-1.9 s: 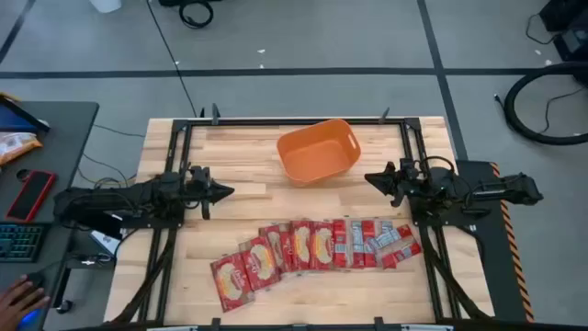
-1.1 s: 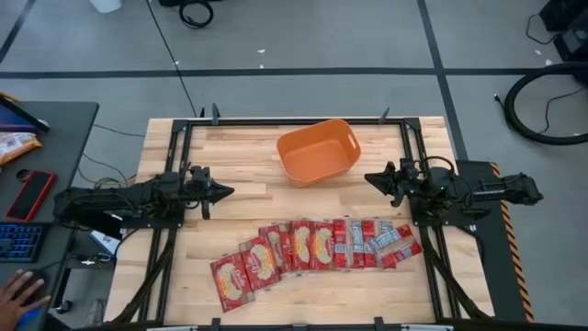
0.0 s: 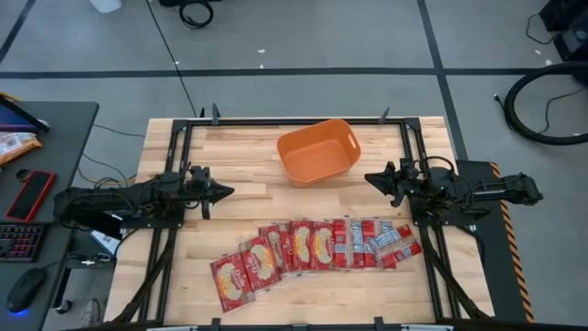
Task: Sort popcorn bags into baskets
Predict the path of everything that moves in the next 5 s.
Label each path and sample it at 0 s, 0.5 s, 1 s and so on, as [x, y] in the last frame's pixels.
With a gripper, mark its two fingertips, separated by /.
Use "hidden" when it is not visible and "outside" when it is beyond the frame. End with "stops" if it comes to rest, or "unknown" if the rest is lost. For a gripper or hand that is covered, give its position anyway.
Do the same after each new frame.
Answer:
red popcorn bag: [290, 246] [290, 246] [290, 246] [290, 246] [290, 246] [290, 246] [290, 246] [290, 246] [289, 245] [288, 243] [299, 215]
robot's left gripper: [235, 190]/[235, 191] [235, 190]/[235, 191] [234, 181]/[234, 182] [240, 212]/[240, 213] [264, 235]/[264, 236] [285, 244]/[283, 252] [285, 242]/[281, 247] [285, 239]/[280, 244] [287, 242]/[285, 245] [284, 239]/[284, 239] [283, 217]/[283, 217]

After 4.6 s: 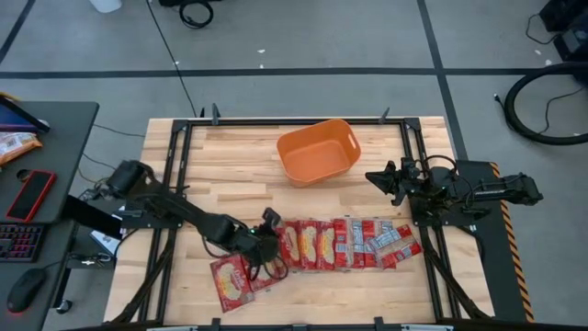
red popcorn bag: [288, 243] [302, 208] [317, 173] [324, 151] [315, 141] [314, 147] [316, 156] stops
red popcorn bag: [326, 245] [326, 245] [326, 245] [326, 245] [326, 245] [326, 245] [326, 245] [326, 245] [326, 245] [323, 244] [320, 226]
robot's left gripper: [281, 235]/[281, 235] [285, 209]/[285, 209] [302, 171]/[302, 171] [307, 148]/[307, 149] [303, 140]/[304, 140] [319, 158]/[321, 165] [327, 207]/[325, 214] [325, 231]/[320, 237] [325, 235]/[315, 240] [323, 238]/[318, 241] [317, 232]/[317, 232]

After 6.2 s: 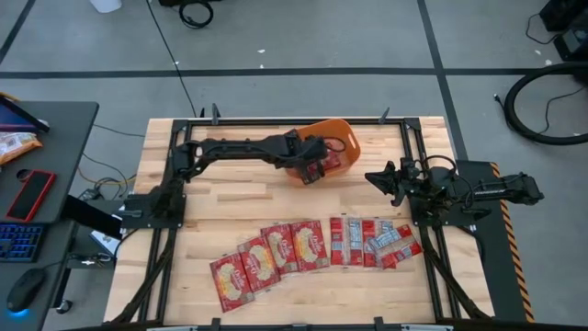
red popcorn bag: [259, 263] [259, 263] [259, 263] [259, 263] [259, 263] [259, 263] [259, 263] [259, 263] [259, 263] [262, 260] [279, 242]
robot's left gripper: [307, 155]/[307, 156] [313, 172]/[314, 179] [302, 206]/[302, 214] [297, 233]/[295, 241] [286, 234]/[284, 242] [272, 243]/[269, 256] [280, 253]/[276, 264] [280, 255]/[275, 263] [275, 255]/[268, 260] [270, 257]/[269, 257] [279, 244]/[279, 244]

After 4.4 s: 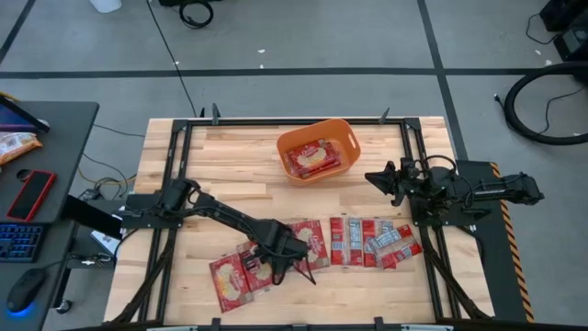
red popcorn bag: [258, 264] [275, 246] [292, 228] [310, 210] [318, 190] [327, 170] [321, 155] [318, 158] stops
robot's left gripper: [271, 256]/[268, 258] [274, 248]/[273, 248] [299, 220]/[299, 220] [307, 204]/[307, 204] [329, 194]/[329, 194] [333, 164]/[333, 164] [314, 151]/[315, 151] [306, 155]/[307, 156] [314, 148]/[316, 156] [329, 187]/[328, 197] [318, 218]/[316, 227]

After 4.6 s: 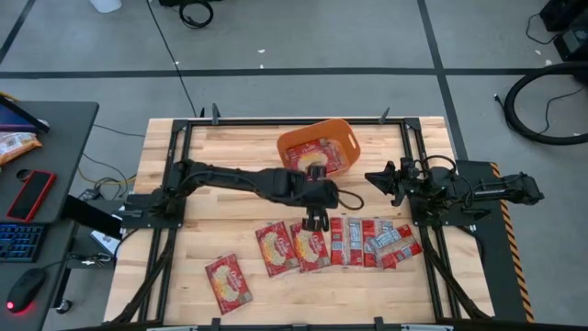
red popcorn bag: [229, 283] [229, 283] [229, 283] [229, 283] [228, 284] [241, 270] [280, 229] [319, 188] [321, 153] [313, 156] [312, 159]
robot's left gripper: [329, 194]/[328, 204] [314, 224]/[312, 234] [261, 265]/[257, 274] [243, 273]/[237, 279] [241, 274]/[235, 279] [237, 273]/[237, 273] [268, 241]/[268, 241] [308, 181]/[308, 181] [310, 138]/[310, 138] [299, 154]/[299, 154] [314, 166]/[314, 174]

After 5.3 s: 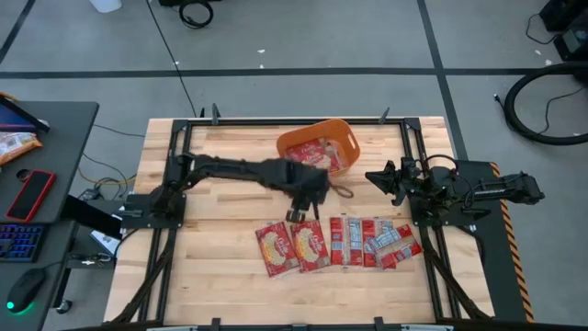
red popcorn bag: [277, 249] [277, 249] [277, 249] [277, 249] [277, 249] [277, 247] [284, 239] [308, 200] [318, 173] [321, 161] [320, 160]
robot's left gripper: [311, 197]/[309, 205] [290, 231]/[288, 238] [276, 245]/[271, 251] [267, 244]/[259, 250] [269, 244]/[262, 250] [267, 246]/[264, 249] [270, 239]/[270, 240] [294, 202]/[294, 203] [303, 176]/[303, 176] [307, 158]/[307, 158] [307, 162]/[309, 165]

